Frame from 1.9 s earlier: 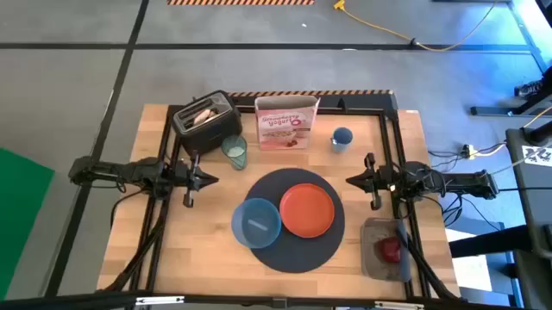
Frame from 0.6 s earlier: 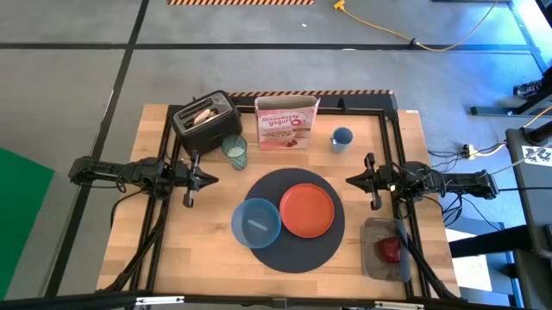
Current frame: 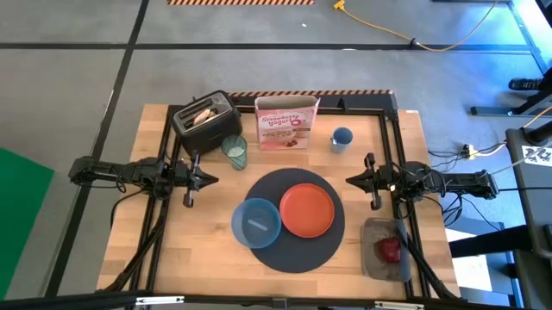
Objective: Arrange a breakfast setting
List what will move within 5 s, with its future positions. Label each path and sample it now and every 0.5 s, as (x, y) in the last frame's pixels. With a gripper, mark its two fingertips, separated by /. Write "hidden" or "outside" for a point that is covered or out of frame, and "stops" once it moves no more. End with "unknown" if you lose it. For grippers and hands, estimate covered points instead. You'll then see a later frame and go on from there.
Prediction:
robot's left gripper: (219, 180)/(219, 181) (219, 180)/(219, 181) (219, 179)/(219, 180) (218, 176)/(218, 177) (209, 165)/(209, 165) (214, 150)/(215, 154) (225, 133)/(230, 144) (232, 129)/(239, 143) (230, 125)/(238, 138) (229, 122)/(237, 136) (232, 128)/(239, 142)
robot's right gripper: (346, 182)/(346, 182) (346, 182)/(346, 182) (346, 179)/(346, 179) (346, 173)/(346, 173) (349, 159)/(349, 159) (352, 143)/(361, 133) (323, 124)/(331, 112) (312, 120)/(315, 107) (304, 123)/(307, 111) (303, 124)/(303, 120) (309, 116)/(309, 116)

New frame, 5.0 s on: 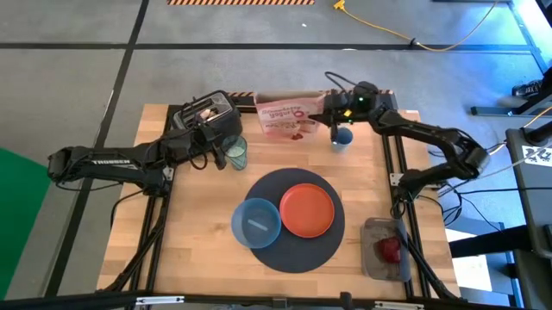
pink cereal box: (290, 115) (294, 125) (293, 127) (294, 130) (293, 133) (292, 135) (287, 136) (270, 140) (240, 171) (220, 186) (216, 189)
robot's left gripper: (231, 127)/(239, 141) (247, 131)/(253, 146) (252, 133)/(258, 153) (253, 131)/(258, 151) (259, 133)/(264, 149) (261, 140)/(263, 149) (253, 137)/(256, 146) (232, 137)/(234, 146) (204, 157)/(202, 167) (192, 170)/(188, 179) (196, 165)/(193, 174)
robot's right gripper: (308, 116)/(308, 116) (318, 124)/(318, 124) (312, 127)/(312, 127) (314, 129)/(314, 129) (311, 132)/(311, 132) (311, 134)/(310, 129) (332, 128)/(331, 108) (337, 134)/(336, 115) (330, 135)/(331, 119) (328, 139)/(328, 123) (326, 140)/(327, 125)

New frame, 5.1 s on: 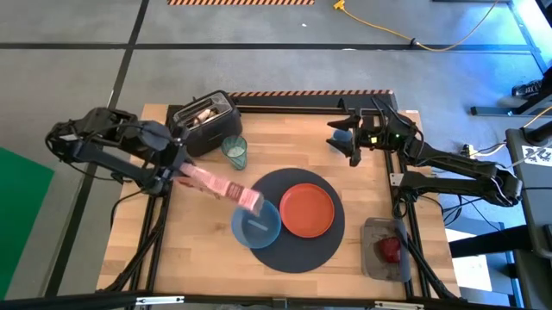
pink cereal box: (216, 189) (221, 195) (224, 197) (226, 200) (226, 205) (227, 207) (229, 205) (230, 201) stops
robot's left gripper: (196, 167)/(191, 176) (202, 171)/(196, 179) (206, 176)/(200, 184) (205, 177)/(199, 185) (209, 184)/(203, 191) (210, 184)/(203, 191) (210, 183)/(203, 189) (214, 182)/(207, 187) stops
robot's right gripper: (326, 140)/(327, 125) (326, 138)/(328, 123) (326, 137)/(328, 121) (326, 137)/(328, 121) (322, 136)/(325, 121) (323, 135)/(325, 120) (323, 136)/(324, 121) (322, 149)/(321, 132) (321, 149)/(321, 132) (322, 150)/(321, 133) (323, 162)/(320, 143)

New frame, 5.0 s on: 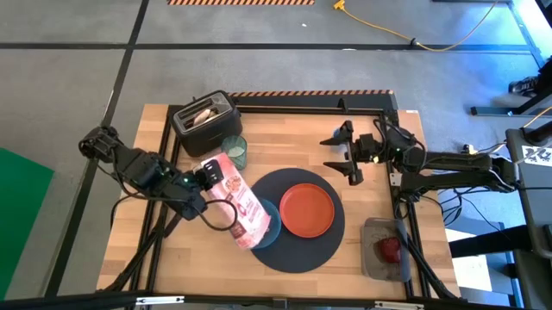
robot's right gripper: (323, 162)/(320, 143) (316, 174)/(313, 155) (293, 207)/(292, 187) (264, 223)/(266, 203) (267, 223)/(271, 204) (269, 235)/(271, 217) (261, 230)/(262, 217) (252, 220)/(253, 214) (249, 212)/(249, 211) stops

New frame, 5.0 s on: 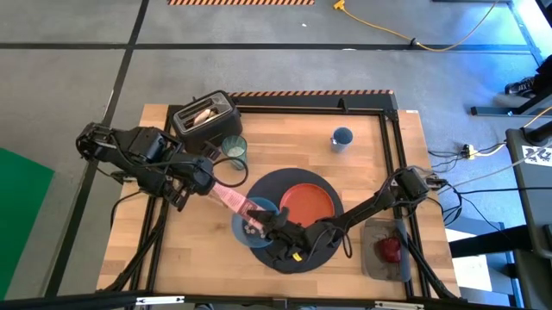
pink cereal box: (235, 202) (230, 208) (230, 208) (230, 208) (228, 207) (226, 205) (224, 204) (226, 205) (228, 205) (229, 210) (224, 209)
robot's left gripper: (213, 178)/(208, 184) (214, 172)/(206, 188) (212, 176)/(204, 197) (211, 176)/(204, 199) (200, 173)/(193, 194) (197, 179)/(193, 190) (196, 183)/(191, 193) (196, 185)/(191, 196) (200, 180)/(195, 190) stops
robot's right gripper: (248, 213)/(248, 213) (249, 212)/(249, 212) (249, 212)/(249, 212) (250, 210)/(250, 210) (252, 209)/(252, 209) (251, 211)/(251, 211) (251, 208)/(253, 205) (252, 216)/(256, 203) (269, 227)/(269, 208) (296, 221)/(293, 200) (304, 191)/(306, 170)

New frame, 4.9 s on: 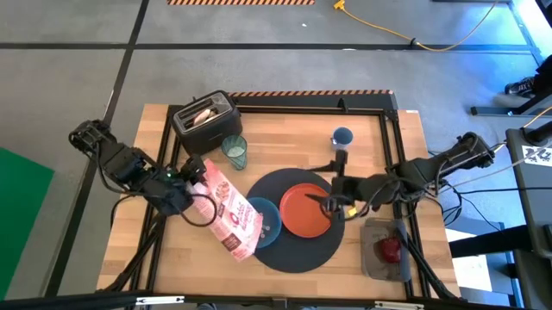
pink cereal box: (224, 209) (224, 207) (225, 209) (226, 211) (226, 209) (221, 203) (220, 189) (220, 169) (221, 149) (226, 144) (249, 149)
robot's left gripper: (204, 180)/(197, 187) (206, 181)/(198, 185) (209, 183)/(201, 187) (207, 186)/(199, 192) (202, 179)/(195, 188) (196, 180)/(190, 190) (185, 171)/(181, 182) (182, 151)/(182, 162) (196, 147)/(197, 159) (207, 156)/(207, 168) (224, 158)/(225, 170)
robot's right gripper: (305, 193)/(307, 172) (302, 188)/(305, 166) (302, 188)/(305, 167) (302, 188)/(306, 167) (295, 190)/(300, 169) (295, 179)/(303, 159) (298, 170)/(307, 152) (318, 155)/(329, 138) (314, 174)/(320, 157) (302, 171)/(301, 149) (272, 160)/(274, 131)

